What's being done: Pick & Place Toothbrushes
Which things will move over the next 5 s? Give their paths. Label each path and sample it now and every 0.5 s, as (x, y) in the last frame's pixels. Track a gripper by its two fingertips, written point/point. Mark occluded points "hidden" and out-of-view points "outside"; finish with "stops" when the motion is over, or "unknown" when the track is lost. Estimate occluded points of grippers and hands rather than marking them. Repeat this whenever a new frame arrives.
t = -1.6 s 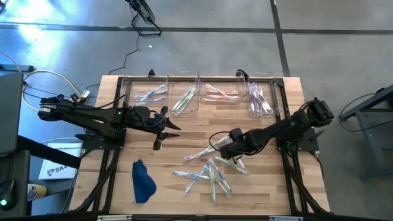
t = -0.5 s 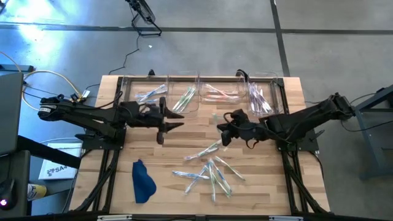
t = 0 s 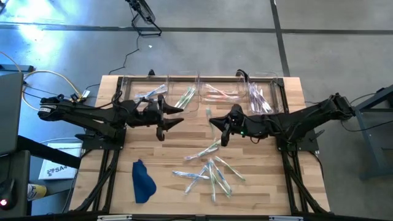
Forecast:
green wrapped toothbrush: (211, 125) (211, 126) (212, 127) (212, 127) (212, 128) (212, 128) (212, 127) (211, 124) (204, 108) (189, 90) (185, 93)
robot's left gripper: (184, 111)/(184, 119) (195, 112)/(196, 121) (206, 109)/(207, 117) (210, 114)/(210, 122) (212, 115)/(212, 121) (212, 116)/(212, 120) (212, 117)/(212, 119) (212, 117)/(212, 119) (206, 98)/(205, 100) (190, 77)/(191, 78) (188, 84)/(189, 85)
robot's right gripper: (210, 120)/(210, 119) (210, 120)/(210, 120) (210, 123)/(210, 123) (210, 123)/(210, 123) (210, 123)/(210, 123) (211, 122)/(211, 122) (210, 122)/(211, 122) (210, 126)/(211, 123) (224, 124)/(225, 116) (227, 125)/(228, 119) (224, 127)/(226, 121)

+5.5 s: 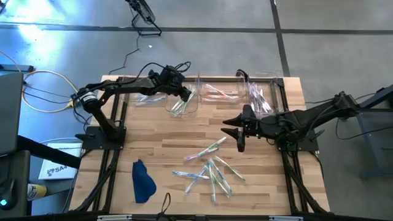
robot's left gripper: (190, 92)/(191, 93) (189, 91)/(191, 93) (189, 91)/(192, 93) (189, 89)/(191, 92) (190, 86)/(193, 90) (189, 102)/(190, 108) (190, 124)/(190, 131) (187, 140)/(186, 147) (179, 152)/(177, 159) (180, 148)/(179, 155) (187, 159)/(185, 166)

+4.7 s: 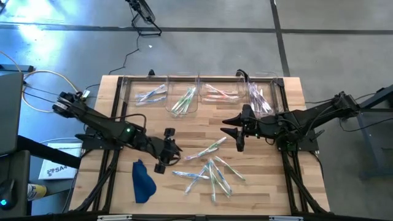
blue wrapped toothbrush: (191, 175) (191, 175) (191, 175) (191, 175) (191, 175) (190, 177) (188, 173) (177, 138) (155, 93) (146, 80) (144, 87)
robot's left gripper: (182, 151)/(180, 158) (189, 163)/(187, 169) (193, 168)/(190, 174) (194, 173)/(192, 178) (192, 176)/(190, 182) (191, 178)/(191, 179) (189, 173)/(188, 174) (180, 138)/(180, 139) (152, 101)/(153, 102) (146, 80)/(146, 81) (146, 87)/(146, 88)
robot's right gripper: (221, 128)/(223, 122) (221, 129)/(223, 122) (222, 129)/(224, 123) (223, 130)/(225, 124) (223, 130)/(225, 124) (223, 130)/(225, 124) (224, 131)/(226, 124) (224, 140)/(225, 134) (223, 136)/(224, 130) (222, 132)/(223, 126) (221, 129)/(222, 123)

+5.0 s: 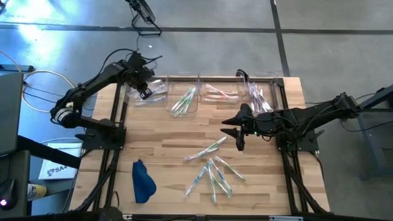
robot's left gripper: (146, 87)/(146, 88) (145, 84)/(145, 85) (148, 88)/(148, 89) (148, 88)/(149, 91) (147, 87)/(150, 92) (149, 84)/(151, 89) (149, 84)/(151, 89) (149, 84)/(151, 89) (149, 85)/(152, 89) (152, 80)/(155, 86) (163, 90)/(164, 97)

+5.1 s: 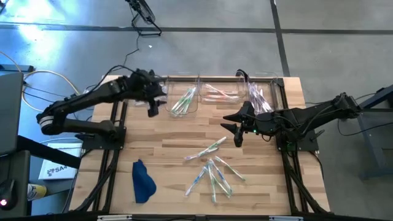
robot's left gripper: (166, 95)/(166, 101) (178, 112)/(177, 120) (184, 119)/(183, 128) (191, 124)/(190, 132) (194, 128)/(193, 136) stops
robot's right gripper: (221, 124)/(223, 118) (221, 124)/(223, 118) (221, 124)/(223, 118) (221, 125)/(223, 119) (221, 128)/(223, 122) (224, 137)/(225, 131) (226, 145)/(228, 140) (229, 157)/(232, 152) (232, 167)/(236, 163) stops

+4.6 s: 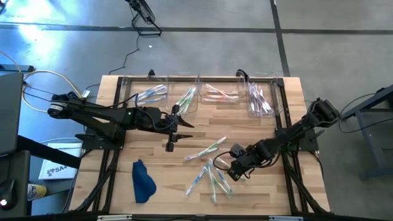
green wrapped toothbrush: (230, 168) (230, 168) (230, 168) (230, 168) (230, 168) (230, 168) (230, 168) (230, 167) (229, 166) (219, 150) (213, 136)
robot's left gripper: (194, 128)/(193, 136) (194, 128)/(193, 137) (193, 129)/(192, 137) (193, 129)/(192, 137) (193, 129)/(192, 137) (193, 129)/(192, 137) (193, 129)/(192, 137) (193, 129)/(192, 137) (196, 127)/(195, 135) (198, 119)/(197, 128) (203, 121)/(203, 129)
robot's right gripper: (233, 169)/(237, 164) (234, 167)/(238, 163) (233, 169)/(237, 165) (236, 173)/(239, 168) (235, 172)/(238, 167) (236, 177)/(239, 172) (237, 175)/(238, 172) (239, 174)/(239, 173) (237, 172)/(237, 171) (224, 159)/(225, 158) (215, 142)/(215, 142)

